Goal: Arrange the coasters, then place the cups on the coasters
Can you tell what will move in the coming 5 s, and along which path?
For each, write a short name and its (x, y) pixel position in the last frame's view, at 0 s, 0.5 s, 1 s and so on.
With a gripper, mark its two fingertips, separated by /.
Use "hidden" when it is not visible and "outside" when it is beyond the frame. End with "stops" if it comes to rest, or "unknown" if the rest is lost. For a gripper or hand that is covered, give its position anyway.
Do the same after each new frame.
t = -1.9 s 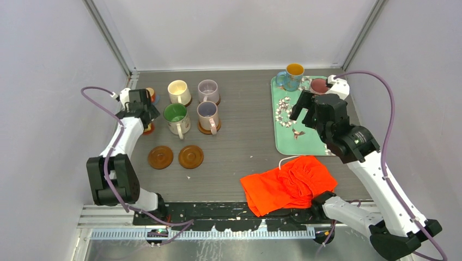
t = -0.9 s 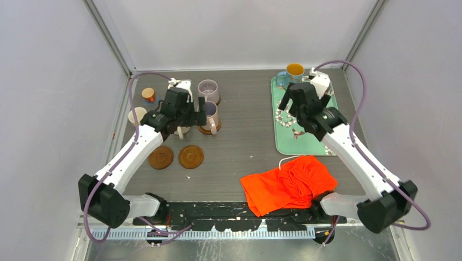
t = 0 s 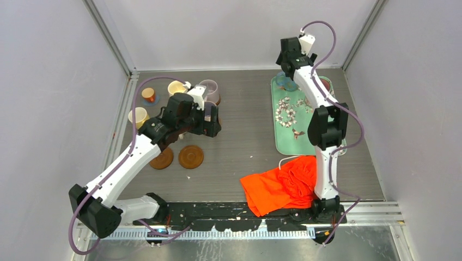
blue mug with yellow interior: (291, 77) (291, 77) (289, 78) (285, 81) (283, 93) (283, 107) (284, 115) (286, 115) (288, 115) stops
robot's left gripper: (201, 122)/(220, 127) (201, 123)/(221, 128) (201, 123)/(221, 129) (202, 124)/(222, 129) (206, 125)/(225, 130) (222, 127)/(241, 133) (239, 116)/(256, 124) (258, 105)/(271, 118) (274, 104)/(282, 118) (281, 118)/(287, 130) (278, 125)/(284, 134)
robot's right gripper: (287, 61)/(305, 69) (292, 54)/(309, 62) (286, 58)/(301, 63) (283, 65)/(298, 68) (277, 80)/(293, 80) (277, 97)/(296, 96) (275, 105)/(296, 102) (294, 84)/(316, 91) (317, 83)/(341, 96) (317, 87)/(341, 99) (318, 88)/(342, 100)

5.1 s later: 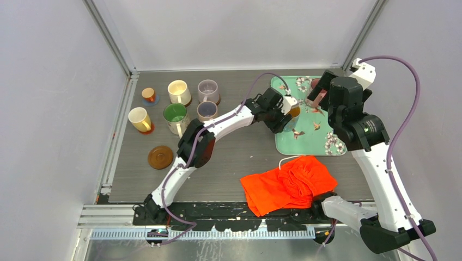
blue mug with yellow interior: (289, 118) (289, 118) (289, 118) (289, 118) (289, 118) (287, 119) (282, 117) (265, 117) (242, 124) (221, 132) (195, 135)
robot's left gripper: (278, 123)/(284, 131) (280, 121)/(284, 127) (279, 122)/(284, 126) (279, 126)/(282, 128) (280, 126)/(282, 128) (278, 126)/(280, 128) (274, 125)/(277, 127) (255, 128)/(258, 129) (233, 139)/(236, 140) (215, 148)/(218, 149) (193, 151)/(197, 151)
robot's right gripper: (318, 89)/(342, 101) (318, 90)/(342, 102) (318, 91)/(342, 103) (318, 92)/(342, 103) (317, 92)/(341, 103) (316, 93)/(340, 104) (314, 93)/(337, 104) (303, 96)/(325, 106) (292, 101)/(314, 110) (289, 105)/(311, 113) (283, 115)/(305, 121)

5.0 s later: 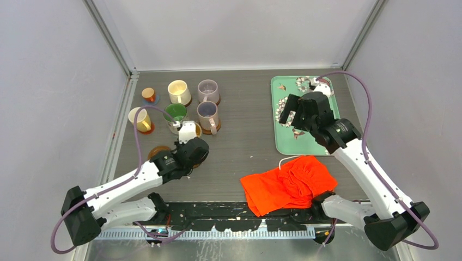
blue mug with yellow interior: (193, 136) (169, 142) (157, 147) (154, 150) stops
robot's left gripper: (191, 151)/(195, 151) (172, 155)/(175, 154) (164, 157)/(167, 156) (161, 162)/(164, 160) (161, 163)/(164, 161) (159, 164)/(165, 160) (153, 168)/(169, 154) (150, 159)/(167, 145) (157, 140)/(179, 131) (181, 134)/(202, 134) (191, 136)/(210, 141)
robot's right gripper: (283, 115)/(305, 121) (279, 118)/(301, 123) (278, 119)/(300, 123) (278, 120)/(300, 124) (278, 120)/(300, 124) (278, 120)/(300, 124) (278, 120)/(300, 124) (279, 120)/(301, 124) (277, 119)/(299, 124) (282, 107)/(303, 115) (311, 94)/(329, 105)

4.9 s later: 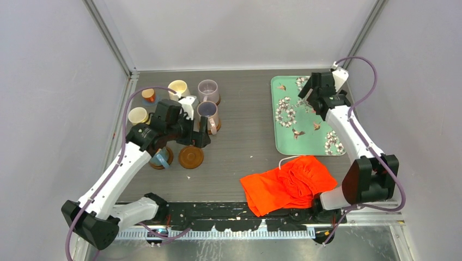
pink mug: (319, 91) (316, 94) (313, 94) (312, 94) (311, 94) (310, 94) (311, 94) (311, 95) (302, 96) (290, 100) (274, 112)
robot's left gripper: (191, 136)/(210, 141) (190, 135)/(209, 142) (188, 135)/(208, 142) (188, 136)/(208, 143) (187, 136)/(207, 143) (187, 135)/(207, 142) (186, 135)/(207, 142) (186, 135)/(207, 142) (187, 135)/(207, 142) (186, 135)/(206, 143) (181, 134)/(202, 140)
robot's right gripper: (308, 94)/(327, 106) (313, 90)/(331, 100) (304, 90)/(321, 99) (302, 94)/(319, 101) (306, 94)/(320, 99) (306, 96)/(317, 99) (306, 100)/(314, 102) (309, 103)/(312, 104) (298, 106)/(302, 107) (290, 106)/(294, 106) (273, 114)/(277, 114)

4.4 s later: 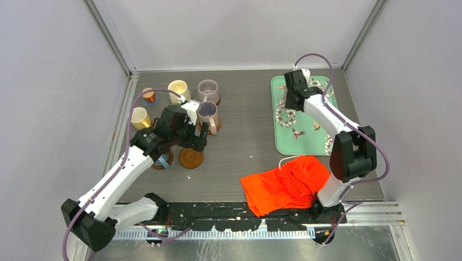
pink mug: (292, 98) (276, 110) (260, 123) (244, 135) (221, 141) (199, 147) (189, 150) stops
robot's left gripper: (186, 135)/(206, 143) (182, 134)/(203, 140) (176, 129)/(198, 132) (174, 126)/(197, 126) (168, 117)/(192, 116) (146, 114)/(171, 109) (146, 114)/(171, 109) (147, 114)/(172, 110) stops
robot's right gripper: (292, 106)/(296, 106) (274, 112)/(278, 113) (261, 131)/(265, 130) (251, 152)/(255, 150) (232, 163)/(235, 161) (209, 160)/(212, 158) (201, 160)/(204, 157) (199, 161)/(202, 159) (199, 163)/(202, 160) (198, 163)/(202, 160) (194, 165)/(204, 157)

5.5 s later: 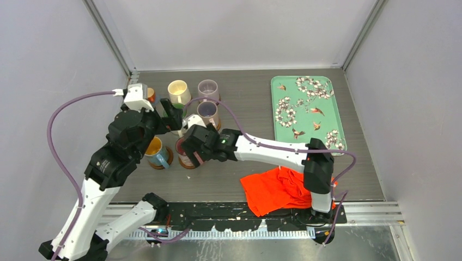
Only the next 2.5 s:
robot's left gripper: (158, 111)/(182, 108) (178, 112)/(201, 112) (202, 118)/(223, 122) (201, 120)/(222, 123) stops
robot's right gripper: (196, 157)/(214, 145) (234, 133)/(255, 129) (264, 118)/(287, 121) (268, 113)/(291, 117) stops

